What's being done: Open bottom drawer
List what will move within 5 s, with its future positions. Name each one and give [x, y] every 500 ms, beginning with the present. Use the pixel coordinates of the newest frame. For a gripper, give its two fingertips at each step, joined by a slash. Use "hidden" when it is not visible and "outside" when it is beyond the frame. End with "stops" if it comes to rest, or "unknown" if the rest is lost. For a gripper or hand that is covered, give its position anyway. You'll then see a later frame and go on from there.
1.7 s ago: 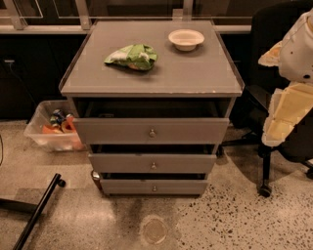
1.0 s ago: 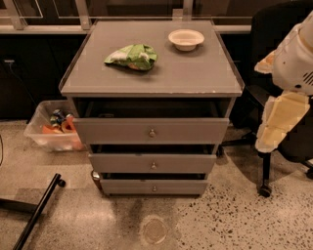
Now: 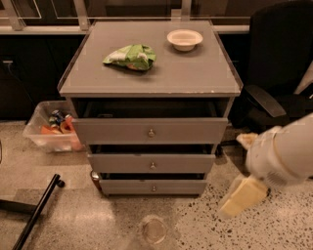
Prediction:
robot gripper: [237, 138]/[223, 215] [228, 163]/[207, 233] [221, 174]/[198, 239] [215, 180]/[193, 240] [209, 185]/[188, 241] [205, 194]/[182, 243] [201, 202]/[176, 245] [198, 199]/[173, 241] [190, 191]/[164, 229] [184, 186]/[159, 218] [179, 182]/[155, 212]

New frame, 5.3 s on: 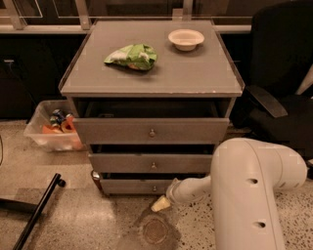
robot gripper: [175, 179]/[153, 209] [173, 177]/[152, 209] [170, 176]/[151, 208] [172, 178]/[154, 209] [173, 178]/[156, 208] [171, 177]/[155, 207] [170, 176]/[155, 207] [168, 176]/[154, 207] [167, 175]/[153, 204] [166, 176]/[154, 198] [164, 177]/[156, 189]

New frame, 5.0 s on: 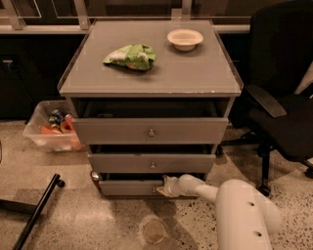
grey drawer with metal knob: [153, 185] [153, 187] [154, 187] [153, 189] [153, 191] [153, 192] [153, 193] [153, 193] [153, 194] [153, 196] [153, 198]
robot gripper: [164, 177]/[156, 189] [162, 180]/[157, 192] [162, 181]/[158, 192] [163, 187]/[158, 197] [162, 190]/[158, 200] [165, 191]/[159, 213] [167, 192]/[159, 227] [167, 190]/[159, 226] [165, 193]/[159, 224] [163, 196]/[158, 220] [161, 203]/[159, 216]

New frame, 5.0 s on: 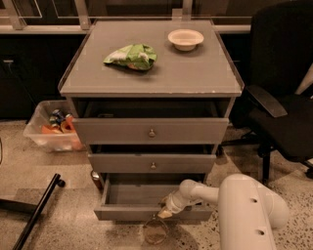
robot gripper: [161, 203]/[159, 216] [158, 208]/[158, 221] [158, 209]/[158, 227] [158, 211]/[157, 232] [156, 212]/[160, 248] [159, 205]/[161, 245] [164, 199]/[162, 232] [167, 198]/[165, 213] [172, 200]/[172, 203] [172, 204]/[172, 207] [171, 209]/[171, 212]

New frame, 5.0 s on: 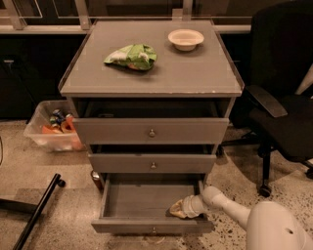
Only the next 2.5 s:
grey drawer with metal knob: [153, 204] [153, 204] [153, 207] [153, 209] [153, 211] [153, 213]
robot gripper: [171, 209]/[171, 212] [170, 210]/[170, 213] [174, 203]/[170, 219] [177, 195]/[169, 225] [177, 192]/[170, 227] [177, 190]/[170, 229]

